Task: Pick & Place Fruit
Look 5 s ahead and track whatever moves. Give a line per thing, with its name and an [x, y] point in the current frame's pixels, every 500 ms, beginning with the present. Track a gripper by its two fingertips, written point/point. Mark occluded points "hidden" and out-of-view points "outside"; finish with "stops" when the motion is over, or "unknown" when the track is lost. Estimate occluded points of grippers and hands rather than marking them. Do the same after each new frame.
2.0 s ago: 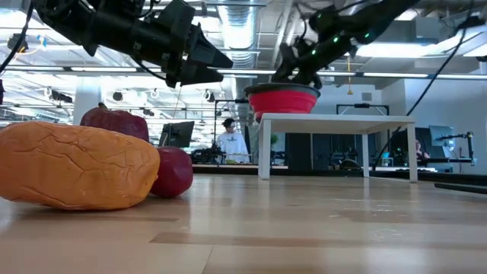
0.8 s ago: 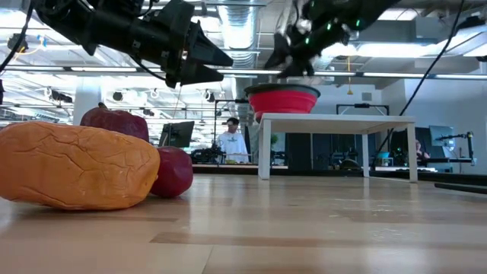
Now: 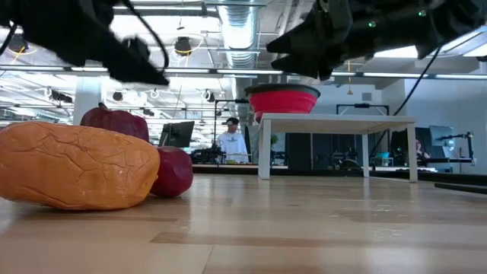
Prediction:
dark red bell pepper: [115, 145] [107, 145] [96, 139] [126, 104] [160, 90] [195, 75] [224, 72] [243, 59] [253, 25] [256, 22] [259, 22]
robot's left gripper: [168, 85]/[141, 68] [144, 131]/[113, 125] [123, 159]/[91, 156] [179, 90]/[170, 80] [232, 69]/[233, 52] [235, 67]/[236, 49] [236, 60]/[237, 38] [227, 19]/outside [231, 20]/outside [246, 21]/outside [248, 22]/outside
robot's right gripper: [266, 47]/[270, 65] [259, 50]/[264, 68] [259, 48]/[264, 68] [261, 74]/[266, 89] [235, 64]/[240, 82] [210, 62]/[220, 78] [212, 60]/[220, 74] [241, 74]/[245, 90] [248, 21]/[249, 39] stops

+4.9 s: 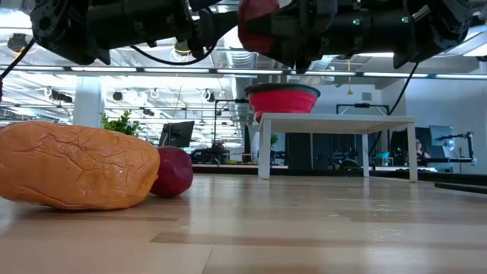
dark red bell pepper: [259, 23] [257, 15] [251, 20] [250, 37] [250, 40] [251, 42] [255, 44] [272, 52] [288, 61] [298, 73] [295, 87]
robot's left gripper: [248, 21]/outside [249, 28]/[250, 5] [254, 24]/[256, 5] [253, 42]/[257, 26] [254, 44]/[257, 28] [254, 44]/[257, 28] [254, 46]/[257, 28] [255, 44]/[257, 19] [255, 46]/[257, 23] stops
robot's right gripper: [246, 22]/[248, 41] [245, 12]/[245, 31] [238, 31]/[240, 47] [272, 81]/[274, 93] [278, 5]/[275, 25] [250, 15]/[249, 39] [243, 21]/[244, 36] [277, 67]/[279, 79] [294, 12]/[303, 21] [287, 63]/[297, 69] [284, 72]/[293, 78]

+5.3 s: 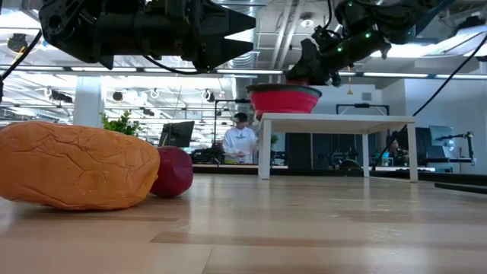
dark purple mangosteen: hidden hidden hidden hidden hidden hidden [155, 74] [211, 51] [225, 51] [243, 56] [283, 73]
robot's left gripper: [255, 46]/[257, 23] [255, 46]/[257, 24] [252, 56]/[252, 36] [140, 70]/[121, 53] [67, 156]/[61, 152] [70, 176]/[67, 170] [182, 59]/[173, 32] [246, 67]/[235, 36] [263, 68]/[257, 38] [265, 63]/[257, 31] [267, 65]/[260, 30]
robot's right gripper: [285, 76]/[295, 83] [286, 59]/[298, 70] [283, 25]/[285, 43] [273, 53]/[280, 60] [267, 56]/[277, 63] [267, 53]/[276, 60] [268, 40]/[272, 49] outside [235, 67]/[222, 44] [235, 72]/[230, 57] [289, 118]/[277, 105]

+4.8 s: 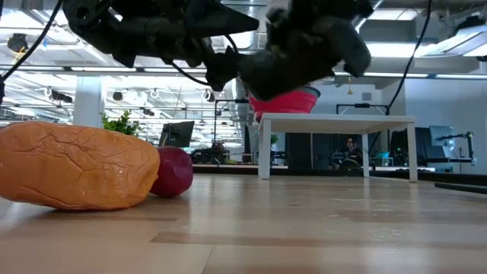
dark purple mangosteen: [260, 72] [317, 75] [296, 47] [293, 69] [291, 79] hidden hidden hidden hidden hidden hidden
robot's left gripper: [267, 62]/[259, 27] [267, 65]/[260, 31] [267, 65]/[260, 31] [267, 62]/[260, 28] [267, 61]/[260, 26] [267, 61]/[260, 27] [267, 58]/[258, 23] [192, 87]/[180, 69] [142, 152]/[136, 143] [155, 181]/[146, 185] [187, 136]/[186, 129]
robot's right gripper: [260, 97]/[252, 84] [321, 93]/[310, 82] [286, 52]/[294, 53] [283, 85]/[292, 88] [285, 89]/[294, 91] [283, 88]/[295, 91] [283, 53]/[292, 57] [289, 39]/[291, 51] [291, 47]/[288, 68] [262, 67]/[265, 83] [295, 79]/[295, 94]

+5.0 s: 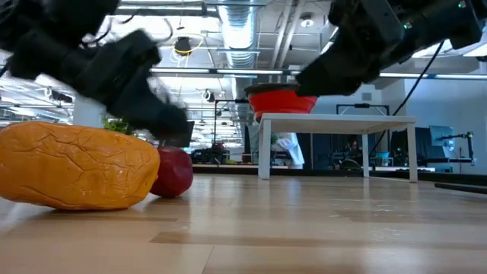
dark avocado: [168, 123] [253, 24] [259, 75] [262, 81] hidden hidden hidden hidden hidden hidden hidden
small red apple: [169, 172] [169, 172] [169, 172] [169, 172] [169, 172] [169, 172] [169, 172] [169, 172] [169, 172] [180, 170] [209, 164]
robot's left gripper: [187, 136]/[186, 129] [263, 28]/[272, 17] [261, 80]/[273, 74] [264, 84]/[275, 78] [263, 84]/[278, 77] [261, 68]/[275, 61] [264, 29]/[273, 19] [187, 36]/[172, 12] [146, 125]/[125, 107] [187, 176]/[168, 155] [215, 181]/[198, 171]
robot's right gripper: [295, 79]/[295, 94] [271, 133]/[278, 142] [263, 133]/[270, 144] [263, 133]/[270, 144] [262, 132]/[269, 143] [263, 132]/[270, 143] [263, 134]/[270, 144] [260, 132]/[264, 146] [250, 119]/[255, 135] [278, 61]/[274, 82] [288, 50]/[282, 73]

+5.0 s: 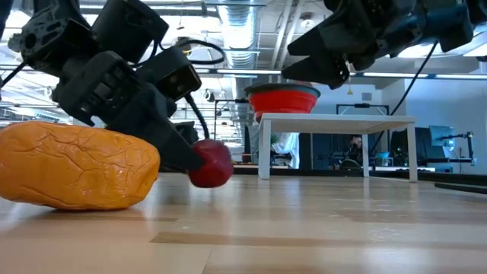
small red apple: [209, 164] [250, 29] [277, 22] [274, 65] hidden hidden hidden hidden hidden hidden hidden
robot's left gripper: [215, 181]/[198, 171] [252, 49]/[251, 38] [273, 24]/[281, 29] [272, 59]/[279, 68] [271, 71]/[279, 79] [277, 66]/[289, 74] [272, 12]/[281, 15] [175, 40]/[155, 21] [128, 81]/[88, 42] [135, 118]/[106, 91] [116, 144]/[75, 119]
robot's right gripper: [288, 50]/[282, 73] [313, 104]/[310, 118] [292, 96]/[297, 110] [290, 95]/[296, 110] [289, 94]/[295, 109] [289, 94]/[295, 109] [287, 95]/[295, 107] [282, 86]/[290, 98] [279, 83]/[288, 96] [275, 100]/[284, 110] [253, 109]/[262, 122]

